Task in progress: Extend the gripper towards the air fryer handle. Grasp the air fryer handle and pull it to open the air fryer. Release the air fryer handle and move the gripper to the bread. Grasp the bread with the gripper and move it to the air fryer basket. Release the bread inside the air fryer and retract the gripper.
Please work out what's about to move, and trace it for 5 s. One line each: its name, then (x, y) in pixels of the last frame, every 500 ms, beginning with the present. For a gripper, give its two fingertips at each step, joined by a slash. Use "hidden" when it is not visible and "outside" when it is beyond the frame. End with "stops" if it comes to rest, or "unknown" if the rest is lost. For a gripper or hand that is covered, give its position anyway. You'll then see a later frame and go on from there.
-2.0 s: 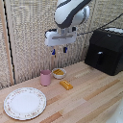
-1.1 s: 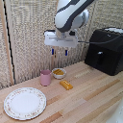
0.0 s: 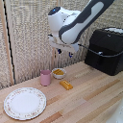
gripper: (70, 56)/(61, 53) (74, 57)/(66, 53) (80, 59)/(72, 56) (85, 60)/(77, 58) (92, 58)/(84, 55) (98, 56)/(91, 53) (102, 56)/(95, 52) (105, 57)/(97, 54) (102, 59)/(97, 57) (101, 59)/(97, 58) (100, 60)/(96, 59)

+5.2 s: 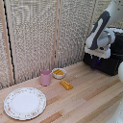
black air fryer basket: (102, 60) (100, 61) (98, 61) (96, 62) (95, 64) (95, 64) stops
gripper: (99, 61)/(95, 60) (97, 61)/(93, 60) (93, 61)/(89, 60) (92, 63)/(88, 62) (90, 66)/(86, 65) (90, 66)/(85, 64) (92, 59)/(83, 56) (90, 51)/(80, 50) (87, 52)/(76, 51) (87, 57)/(75, 57) (83, 66)/(72, 66)

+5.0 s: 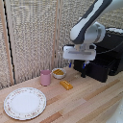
golden bread roll: (66, 85) (66, 85) (66, 85) (66, 85) (66, 85) (66, 85) (66, 85) (66, 85) (67, 85) (67, 80) (68, 69)
gripper: (83, 66)/(72, 66) (76, 72)/(65, 73) (73, 76)/(62, 77) (69, 77)/(59, 79) (70, 77)/(60, 81) (73, 79)/(63, 82) (73, 80)/(64, 84) (73, 83)/(65, 87) (72, 83)/(66, 86) (71, 80)/(65, 83) (71, 66)/(65, 69)

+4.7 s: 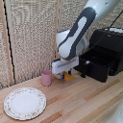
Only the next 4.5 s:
golden bread roll: (67, 76) (68, 64) (71, 59) (74, 54) (77, 51) (83, 49) (91, 51) (96, 55) (95, 59) hidden
gripper: (70, 75)/(65, 77) (71, 62)/(65, 65) (71, 57)/(64, 59) (76, 53)/(69, 54) (80, 51)/(73, 52) (86, 50)/(79, 50) (97, 50)/(90, 50) (101, 55)/(94, 55) (99, 60)/(92, 60) (100, 63)/(91, 62)

